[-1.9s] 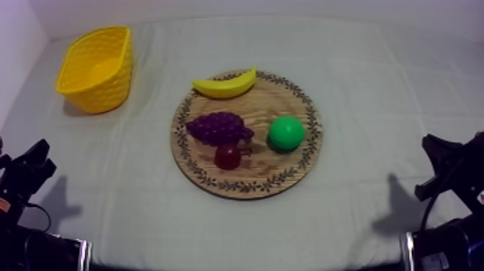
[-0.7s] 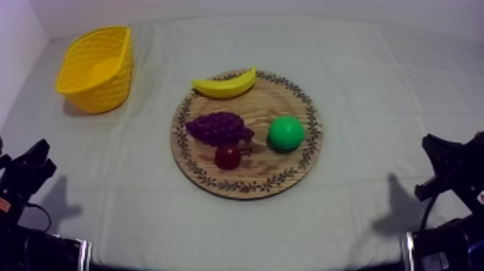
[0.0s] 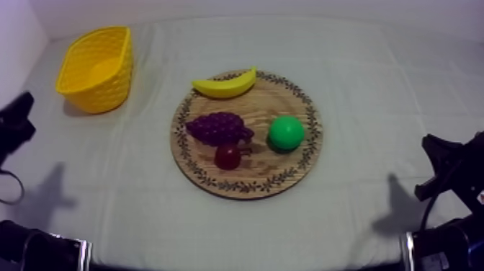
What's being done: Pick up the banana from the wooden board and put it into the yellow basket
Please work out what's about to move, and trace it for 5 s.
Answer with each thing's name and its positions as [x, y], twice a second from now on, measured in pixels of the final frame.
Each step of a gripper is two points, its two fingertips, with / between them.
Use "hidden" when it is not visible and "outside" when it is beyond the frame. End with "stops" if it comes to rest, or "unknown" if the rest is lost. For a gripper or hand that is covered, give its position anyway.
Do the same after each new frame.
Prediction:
robot's left gripper: [30, 97]/[31, 97] outside outside [186, 11]/[186, 11] [188, 54]/[189, 55] [192, 59]/[195, 65] [180, 55]/[201, 86] [194, 50]/[207, 81] [206, 64]/[213, 93] [213, 73]/[220, 100] [221, 75]/[229, 101]

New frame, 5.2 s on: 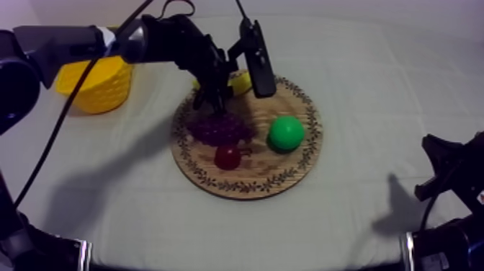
yellow banana: [225, 86] [224, 84] [223, 81] [197, 51] [144, 14] [93, 41] [85, 63] [88, 70] [92, 76] [95, 79] [95, 79]
robot's left gripper: [223, 76]/[231, 101] [227, 82]/[234, 102] [228, 86]/[235, 100] [220, 62]/[229, 76] [150, 7]/[162, 18] [91, 38]/[105, 43] [87, 62]/[101, 66] [92, 64]/[105, 67] [92, 62]/[109, 66] [97, 58]/[107, 60] [99, 64]/[99, 64]

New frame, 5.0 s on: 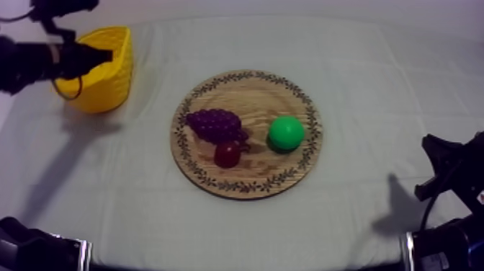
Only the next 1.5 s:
robot's left gripper: [99, 64]/[99, 64] [62, 117]/[62, 117] [54, 147]/[54, 147] [48, 144]/[48, 144]

